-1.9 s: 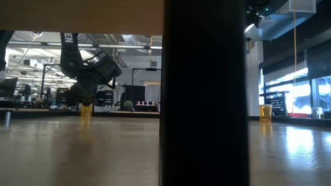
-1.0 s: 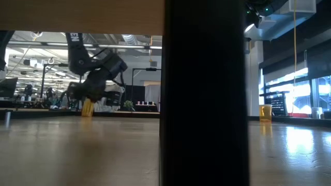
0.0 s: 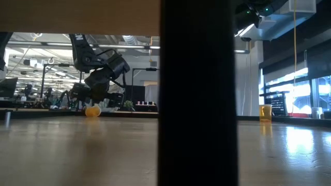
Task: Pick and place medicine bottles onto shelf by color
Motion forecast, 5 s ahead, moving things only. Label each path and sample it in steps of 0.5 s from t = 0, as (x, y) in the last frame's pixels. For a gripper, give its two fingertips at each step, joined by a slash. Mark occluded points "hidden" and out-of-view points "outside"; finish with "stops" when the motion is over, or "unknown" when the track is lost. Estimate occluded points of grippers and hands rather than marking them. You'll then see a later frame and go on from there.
wooden shelf with black frame: (119, 78) (118, 78) (117, 78) (116, 78) (116, 78) (116, 78) (116, 78) (115, 78) (111, 78) (108, 78) (107, 78)
left gripper: (84, 106)/(100, 107) (85, 108)/(103, 109) (85, 109)/(106, 111) (86, 111)/(106, 112) (90, 114)/(105, 115) (93, 116)/(105, 116) (97, 117)/(104, 117) (101, 115)/(104, 115) (100, 104)/(105, 104) (96, 105)/(107, 105) (91, 104)/(110, 105)

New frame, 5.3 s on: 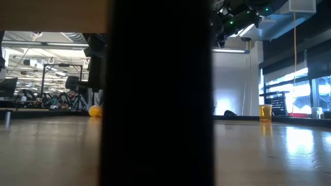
wooden shelf with black frame: (107, 78) (94, 78) (86, 78) stops
left gripper: (88, 104)/(111, 104) (89, 109)/(113, 109) (91, 113)/(116, 112) (92, 115)/(117, 113) (91, 111)/(116, 110) (91, 99)/(114, 97) (89, 100)/(113, 98) (91, 101)/(114, 99) (89, 104)/(111, 101) (89, 108)/(107, 103) (91, 112)/(103, 105)

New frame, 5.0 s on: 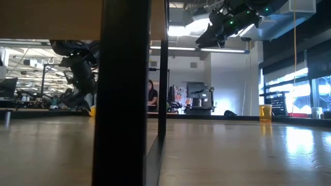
left gripper: (91, 112)/(103, 105) (93, 113)/(104, 105) (93, 113)/(104, 105) (93, 113)/(104, 105) (93, 113)/(104, 105) (95, 114)/(106, 106) (97, 115)/(107, 107) (97, 116)/(107, 108) (96, 116)/(105, 107) (94, 115)/(105, 107) (93, 115)/(104, 106)

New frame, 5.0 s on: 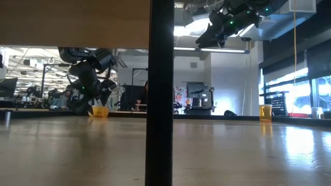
orange medicine bottle: (100, 112) (100, 112) (101, 112) (107, 112) (120, 112) (132, 113) (136, 113) (135, 113) (138, 114) stops
left gripper: (93, 115)/(104, 106) (95, 115)/(105, 107) (96, 114)/(104, 107) (103, 113)/(109, 107) (116, 113)/(122, 107) (127, 114)/(135, 108) (126, 113)/(135, 108) (124, 98)/(131, 92) (126, 72)/(132, 64) (120, 63)/(128, 57) (118, 62)/(128, 60)

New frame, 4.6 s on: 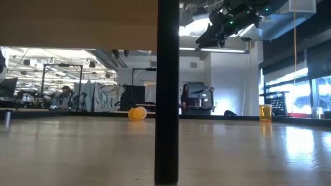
left gripper: (118, 62)/(127, 57) (118, 63)/(128, 61) (124, 68)/(133, 67) (129, 74)/(138, 72) (132, 79)/(143, 78) (130, 83)/(145, 82) (129, 87)/(147, 85) (130, 99)/(149, 96) (131, 111)/(149, 108) (132, 114)/(150, 116) (134, 113)/(152, 117)
right gripper: (195, 42)/(199, 47) (195, 42)/(199, 47) (198, 42)/(200, 48) (201, 42)/(201, 48) (203, 43)/(202, 49) (203, 44)/(202, 50) stops

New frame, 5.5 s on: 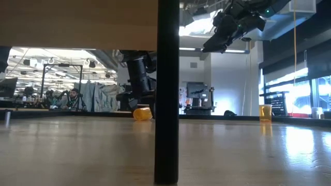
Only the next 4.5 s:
orange medicine bottle: (143, 114) (143, 114) (143, 114) (140, 83) (136, 51) hidden hidden hidden hidden hidden
left gripper: (136, 111)/(154, 119) (136, 111)/(153, 119) (137, 110)/(154, 118) (135, 80)/(151, 87) (132, 49)/(147, 54) outside outside outside outside outside
right gripper: (203, 45)/(202, 51) (203, 45)/(202, 51) (203, 45)/(202, 51) (203, 45)/(202, 51) (203, 45)/(202, 51) (203, 45)/(202, 51) (208, 28)/(204, 34) (198, 13)/(194, 17) (196, 10)/(191, 15) (195, 11)/(191, 15)

